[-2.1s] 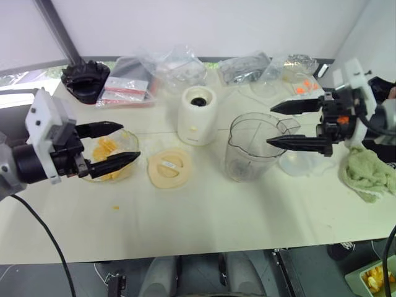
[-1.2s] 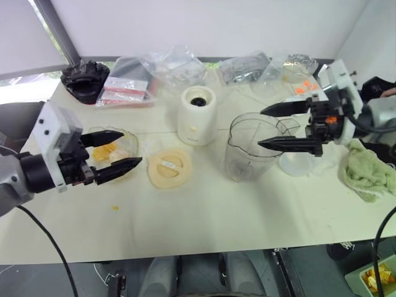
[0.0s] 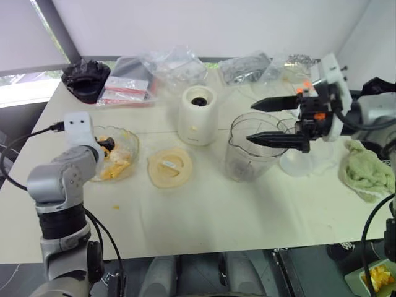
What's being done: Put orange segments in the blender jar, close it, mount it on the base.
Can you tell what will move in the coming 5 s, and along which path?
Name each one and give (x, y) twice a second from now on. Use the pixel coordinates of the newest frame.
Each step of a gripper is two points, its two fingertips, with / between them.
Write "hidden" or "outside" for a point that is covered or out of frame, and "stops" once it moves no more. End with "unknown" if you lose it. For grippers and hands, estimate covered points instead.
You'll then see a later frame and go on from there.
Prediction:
peeled orange segment: (107, 145) (110, 145) (110, 145) (112, 144) (114, 144) hidden hidden hidden (123, 104) (206, 73) (275, 115)
clear blender jar: (256, 146) (258, 146) (258, 146) (259, 146) (261, 147) (261, 147) (261, 147) (261, 147) (262, 147) stops
translucent plastic measuring cup: (306, 155) (308, 155) (308, 155) (309, 156) (311, 157) (311, 157) (311, 157) (311, 157) (312, 157) stops
left gripper: (113, 142)/(98, 139) (111, 139)/(90, 132) (114, 134)/(96, 137) (113, 133)/(99, 142) (118, 133)/(103, 145) (124, 139)/(106, 146) (119, 140)/(110, 145) (117, 139)/(108, 144) (128, 102)/(120, 103) (214, 71)/(206, 68) (295, 102)/(287, 91)
right gripper: (246, 138)/(250, 107) (243, 137)/(247, 106) (244, 140)/(249, 109) (246, 140)/(252, 109) (247, 140)/(255, 109) (247, 139)/(255, 108) (247, 140)/(254, 109) (246, 140)/(254, 110) (249, 140)/(258, 109) (269, 147)/(285, 117) (300, 168)/(330, 140)

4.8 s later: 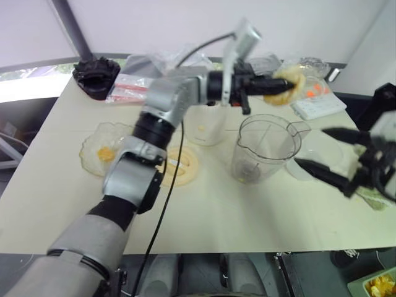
peeled orange segment: (285, 86) (260, 159) (255, 174) (255, 174) (250, 172) stops
translucent plastic measuring cup: (314, 158) (316, 159) (317, 159) (317, 159) (312, 158) (312, 158) (312, 158) (318, 158) (316, 158) (328, 135) (347, 105)
left gripper: (295, 85)/(288, 80) (294, 128)/(285, 106) (269, 100)/(257, 80) (221, 128)/(208, 108) (212, 151)/(200, 129) (212, 148)/(199, 127) (214, 146)/(200, 125) (215, 145)/(200, 123) (215, 144)/(200, 122) (215, 150)/(202, 128) (215, 153)/(203, 131)
right gripper: (294, 159)/(321, 130) (310, 181)/(343, 156) (319, 183)/(354, 165) (335, 178)/(371, 173) (334, 174)/(361, 175) (329, 168)/(355, 169) (329, 165)/(354, 166) (336, 161)/(354, 160) (335, 162)/(345, 162) (351, 142)/(358, 142) (374, 108)/(380, 104)

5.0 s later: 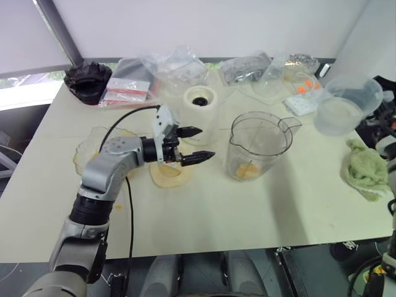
translucent plastic measuring cup: (347, 105) (333, 106) (324, 106) (318, 107) (325, 107) (338, 113) (351, 135) (338, 147) (326, 152) (326, 153) (331, 155)
left gripper: (215, 153)/(203, 131) (218, 151)/(205, 128) (219, 150)/(206, 127) (220, 150)/(206, 127) (220, 149)/(206, 127) (219, 149)/(206, 127) (218, 149)/(205, 126) (216, 148)/(203, 126) (215, 147)/(202, 125) (211, 151)/(199, 128) (189, 161)/(188, 139)
right gripper: (374, 108)/(380, 104) (366, 106)/(369, 98) (356, 100)/(358, 94) (346, 96)/(350, 89) (354, 100)/(358, 93) (367, 113)/(372, 109) (369, 146)/(377, 146) (357, 156)/(364, 156) (345, 159)/(367, 162) (342, 173)/(375, 179) (330, 182)/(363, 170)

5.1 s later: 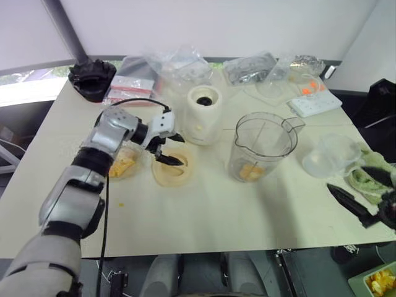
peeled orange segment: (251, 172) (255, 173) (255, 173) (257, 174) (254, 173) (252, 171) (250, 170) (232, 170) (208, 172) (206, 170) (205, 170)
clear blender jar: (261, 146) (265, 147) (265, 147) (269, 148) (265, 147) (262, 146) (259, 145) (237, 144) (208, 146) stops
pale yellow blender lid: (173, 166) (176, 166) (179, 165) (186, 161) (186, 149) (185, 136) (184, 125) (195, 93) (205, 92) (204, 116) (205, 125)
translucent plastic measuring cup: (332, 156) (335, 158) (335, 158) (338, 160) (334, 158) (330, 156) (328, 154) (325, 153) stops
left gripper: (184, 164)/(185, 141) (176, 171)/(179, 152) (181, 168)/(183, 161) (189, 162)/(189, 155) (189, 150)/(187, 142) (188, 137)/(185, 129) (187, 126)/(182, 117) (195, 96)/(189, 85) (207, 94)/(201, 82) (208, 117)/(204, 106) (209, 125)/(206, 116)
right gripper: (327, 184)/(360, 167) (307, 174)/(342, 155) (310, 172)/(345, 153) (308, 153)/(340, 137) (293, 148)/(321, 132) (277, 142)/(302, 127) (270, 136)/(290, 129) (255, 135)/(267, 131) (235, 139)/(241, 135) (231, 139)/(239, 134) (231, 139)/(238, 134)

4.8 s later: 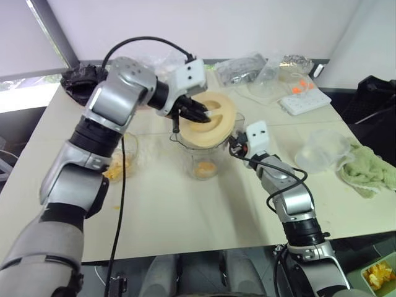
peeled orange segment: (205, 170) (205, 170) (210, 169) (214, 169) (218, 169) (218, 167) (216, 165) (218, 163) (237, 150) (234, 130) (217, 104)
clear blender jar: (205, 145) (205, 145) (209, 145) (213, 144) (217, 144) (216, 142) (213, 140) (218, 137) (242, 122) (241, 100) (222, 73)
pale yellow blender lid: (207, 120) (203, 134) (207, 133) (212, 132) (215, 131) (213, 128) (210, 125) (216, 122) (244, 103) (244, 74) (224, 39)
translucent plastic measuring cup: (323, 152) (323, 152) (327, 155) (331, 158) (334, 161) (337, 162) (336, 161) (333, 159) (330, 156) stops
left gripper: (211, 120)/(208, 110) (207, 134)/(204, 125) (212, 132)/(209, 124) (217, 131)/(213, 124) (220, 129)/(216, 123) (218, 126)/(209, 114) (215, 98)/(195, 85) (199, 68)/(175, 64) (173, 122)/(148, 115) (167, 146)/(142, 138) (174, 151)/(150, 141)
right gripper: (231, 139)/(238, 134) (231, 140)/(238, 135) (235, 140)/(242, 135) (239, 139)/(246, 135) (242, 139)/(249, 134) (242, 136)/(249, 132) (239, 132)/(247, 130) (245, 130)/(253, 128) (272, 119)/(280, 117) (272, 98)/(281, 96) (255, 71)/(263, 68)

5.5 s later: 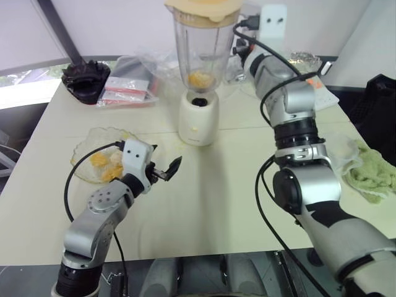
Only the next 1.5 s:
peeled orange segment: (200, 79) (201, 87) (200, 94) (200, 97)
clear blender jar: (203, 46) (204, 57) (203, 64) (202, 67)
pale yellow blender lid: (205, 5) (205, 18) (204, 29) (203, 35)
right gripper: (238, 43)/(245, 40) (237, 53)/(245, 50) (236, 61)/(244, 58) (232, 73)/(249, 68)

